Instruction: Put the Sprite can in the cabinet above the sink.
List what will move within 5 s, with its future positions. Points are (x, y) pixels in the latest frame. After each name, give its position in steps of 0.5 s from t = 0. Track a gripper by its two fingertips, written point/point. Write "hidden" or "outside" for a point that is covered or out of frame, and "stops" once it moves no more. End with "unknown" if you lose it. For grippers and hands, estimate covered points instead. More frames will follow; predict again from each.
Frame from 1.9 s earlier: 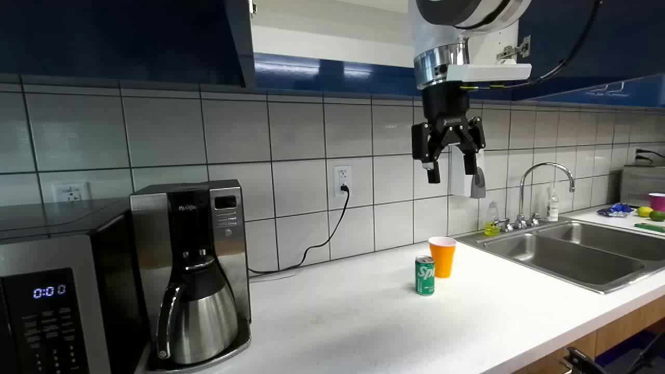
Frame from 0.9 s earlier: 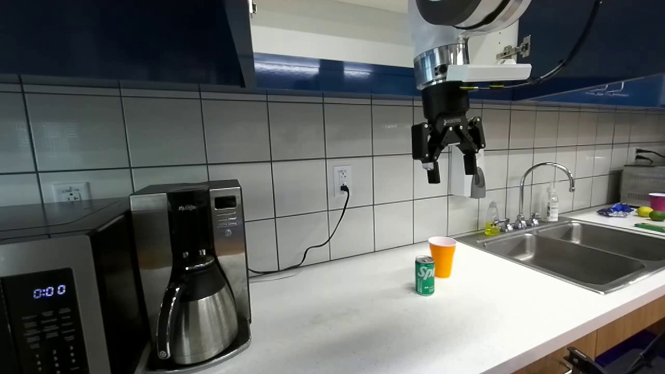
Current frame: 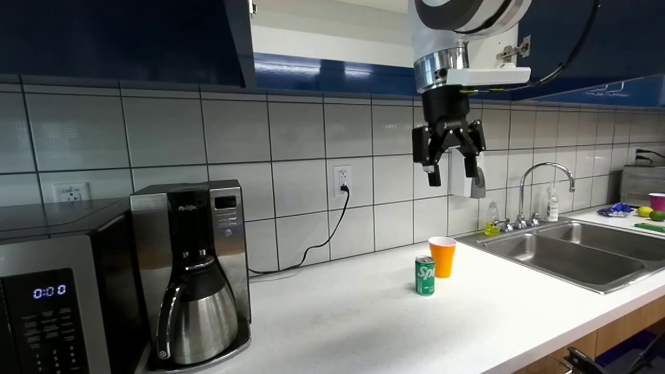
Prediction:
gripper: (469, 177)/(438, 186) (474, 188)/(443, 198) (474, 206)/(444, 217) (470, 234)/(441, 245) (465, 250)/(437, 263) (459, 259)/(431, 270) (455, 264)/(428, 274) (450, 264)/(424, 275) (443, 266)/(418, 277) (439, 266)/(414, 277) (437, 265)/(414, 275)

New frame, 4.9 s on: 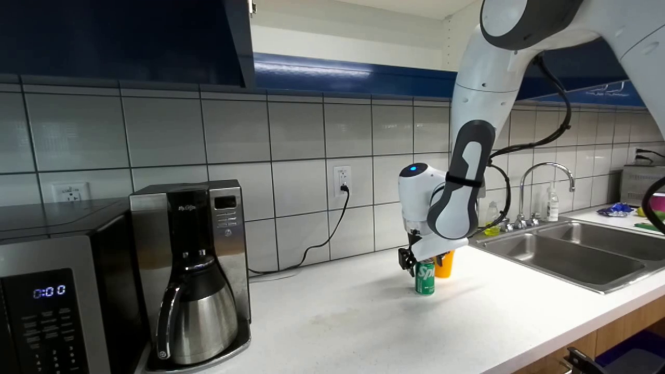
green Sprite can: (425, 275) (425, 274) (418, 271) (412, 261) (410, 244) (410, 236) (410, 217) (411, 194) (405, 160) (396, 128) (392, 101)
gripper: (438, 264)/(414, 275) (432, 268)/(415, 275) (427, 269)/(409, 275) (420, 256)/(401, 262) (419, 237)/(400, 245) (419, 231)/(400, 239) (418, 212)/(398, 219) (420, 187)/(399, 195) (418, 157)/(396, 164) (405, 123)/(383, 129) (400, 96)/(377, 101)

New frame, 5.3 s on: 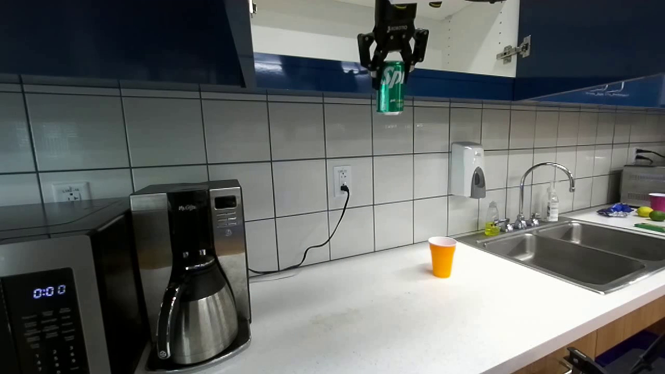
green Sprite can: (392, 87) (388, 65) (380, 47) (373, 33) (368, 26) (366, 20) (363, 22) (359, 27) (356, 32) (354, 39) (353, 43)
gripper: (401, 83)/(377, 88) (398, 62)/(374, 65) (392, 45)/(368, 47) (384, 30)/(359, 31) (379, 24)/(355, 25) (378, 18)/(353, 19) (374, 21)/(350, 22) (370, 27)/(347, 27) (367, 33)/(344, 34) (365, 39)/(343, 40) (364, 42)/(342, 43)

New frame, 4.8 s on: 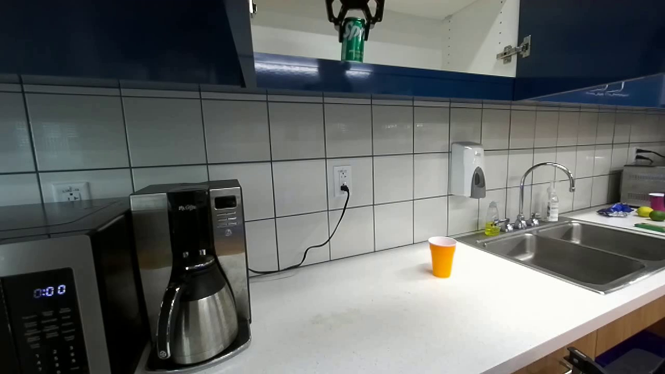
gripper: (364, 41)/(342, 42) (366, 44)/(339, 45) (369, 44)/(336, 45) (369, 39)/(336, 40) (369, 37)/(337, 37) (371, 28)/(337, 28) (372, 20)/(338, 19) (376, 9)/(340, 8) (389, 4)/(350, 1) (414, 20)/(373, 20) (430, 48)/(388, 51)

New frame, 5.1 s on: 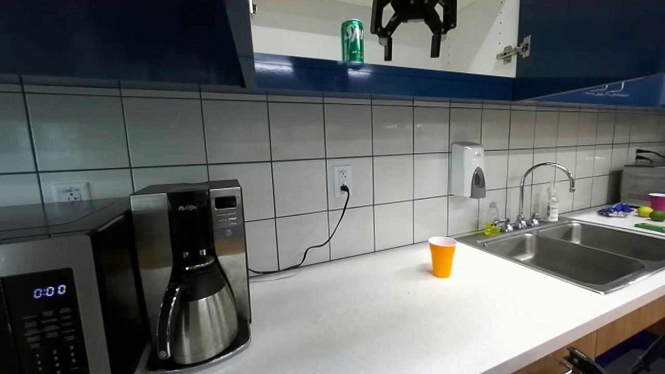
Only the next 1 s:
gripper: (432, 56)/(390, 60) (436, 92)/(395, 98) (439, 110)/(400, 117)

